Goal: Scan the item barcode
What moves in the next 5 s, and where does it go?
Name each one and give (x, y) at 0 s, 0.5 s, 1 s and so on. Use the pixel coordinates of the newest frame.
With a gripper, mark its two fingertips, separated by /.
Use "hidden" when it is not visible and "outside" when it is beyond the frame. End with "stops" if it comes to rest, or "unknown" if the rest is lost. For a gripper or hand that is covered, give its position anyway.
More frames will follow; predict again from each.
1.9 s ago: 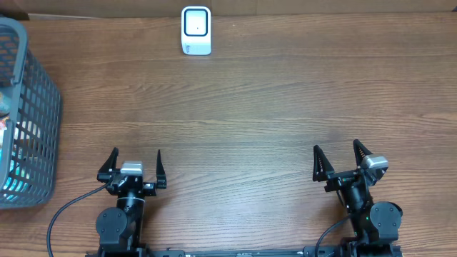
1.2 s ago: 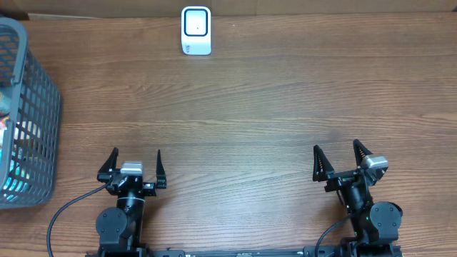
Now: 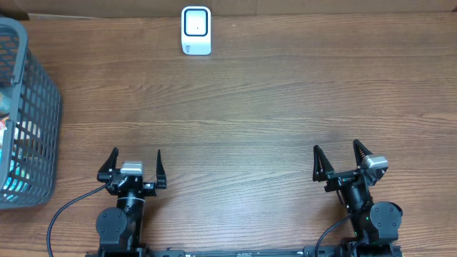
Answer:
robot's left gripper: (117, 150)/(157, 151) (117, 150)/(157, 151) (117, 150)/(157, 151) (118, 150)/(158, 151) (118, 148)/(158, 150) (116, 126)/(159, 130) (122, 93)/(164, 96) (107, 70)/(146, 60) outside outside outside/(11, 130)

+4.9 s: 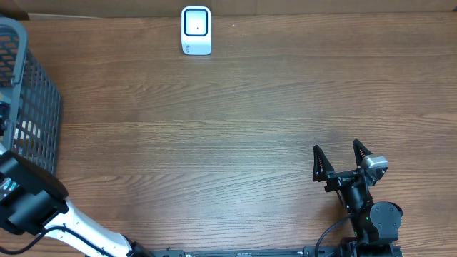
beige and brown snack pouch: (21, 139) hidden hidden (145, 84) (175, 94) (209, 109) (217, 110) stops
robot's left gripper: outside/(11, 126) (5, 145)/(6, 144) outside (59, 69)/(59, 69) (175, 99)/(175, 99) (207, 115)/(215, 112) (206, 95)/(239, 86) (147, 54)/(185, 37) outside outside outside

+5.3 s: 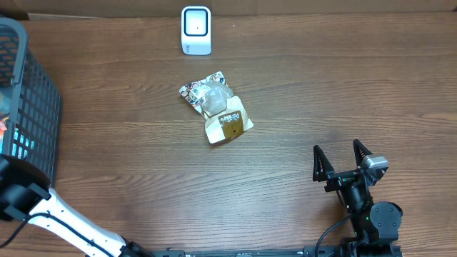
robot's left gripper: outside outside outside/(4, 83) outside outside outside outside outside outside outside outside

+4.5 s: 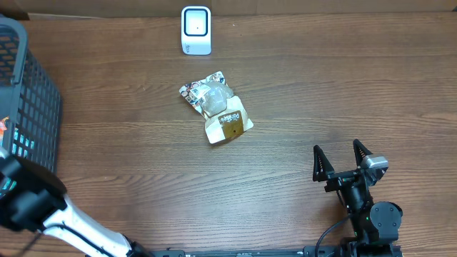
jar with green lid: hidden hidden hidden (158, 83) (157, 64) (154, 49) (150, 52) stops
robot's left gripper: outside outside (109, 60)/(135, 57) (149, 97)/(169, 95) (153, 108)/(172, 105) (143, 80)/(175, 75) (108, 28)/(141, 19) (123, 40)/(153, 41) (126, 48)/(153, 54) (136, 54)/(155, 59) (133, 50)/(158, 57)

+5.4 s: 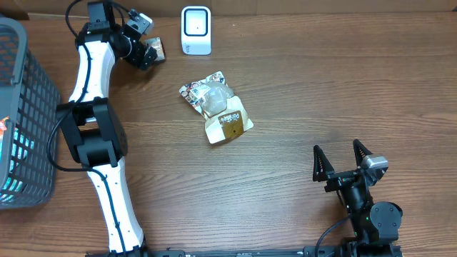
jar with green lid: (150, 50) (151, 50) (154, 52) (154, 53) (149, 69) (158, 92) (167, 108) (169, 119) (169, 123) stops
robot's left gripper: (131, 40)/(156, 56) (134, 32)/(155, 54) (141, 43)/(159, 62) (146, 52)/(160, 64) (137, 72)/(155, 72) (155, 104)/(171, 91) (167, 140)/(184, 126) (164, 145)/(190, 124) (147, 115)/(174, 94) (111, 58)/(147, 39) outside/(41, 52)

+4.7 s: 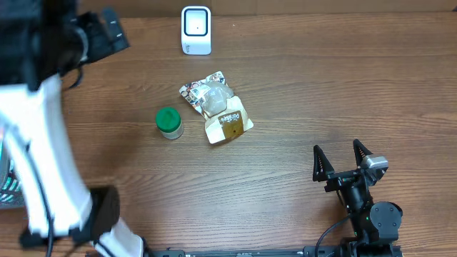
teal packet: hidden hidden (13, 148) (13, 148) (14, 149) (16, 149) (18, 149) (11, 143) (6, 140) hidden (100, 134)
robot's left gripper: (77, 54)/(121, 34) outside/(15, 57) outside outside outside/(6, 128) (5, 156)/(27, 131) (11, 155)/(27, 137) (19, 149)/(20, 148) outside (25, 80)/(25, 80) (109, 124)/(109, 124)

